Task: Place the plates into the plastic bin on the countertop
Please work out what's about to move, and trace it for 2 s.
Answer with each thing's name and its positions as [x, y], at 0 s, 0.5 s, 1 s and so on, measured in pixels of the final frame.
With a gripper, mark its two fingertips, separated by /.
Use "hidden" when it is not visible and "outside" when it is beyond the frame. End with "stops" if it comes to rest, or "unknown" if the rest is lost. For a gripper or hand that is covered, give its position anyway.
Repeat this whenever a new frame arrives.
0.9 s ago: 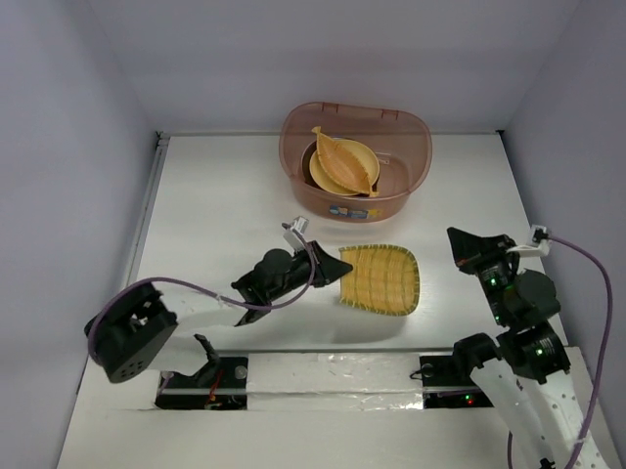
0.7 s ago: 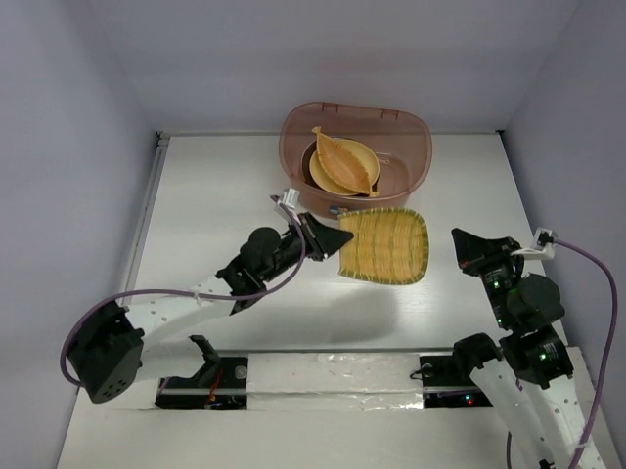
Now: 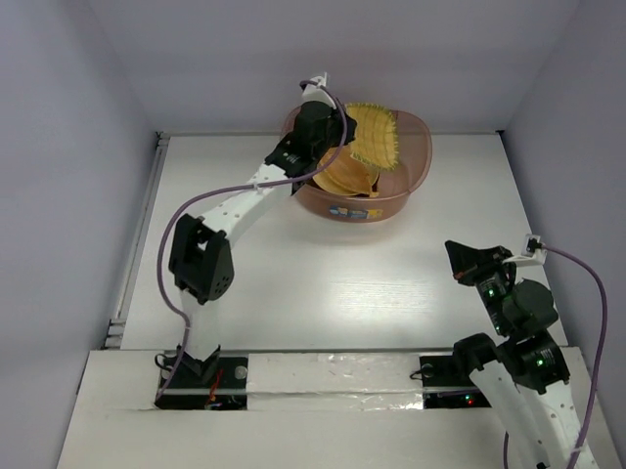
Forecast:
woven bamboo plate: [370, 136] [382, 155] [385, 162] stops
robot's left gripper: [354, 122]/[356, 122] [367, 136]/[369, 136] [358, 149]/[379, 146] [300, 99]/[337, 99] [232, 206]/[265, 203]
robot's right gripper: [448, 240]/[448, 240] [439, 244]/[439, 244] [434, 242]/[436, 243] [441, 225]/[461, 232] [459, 221]/[478, 225]

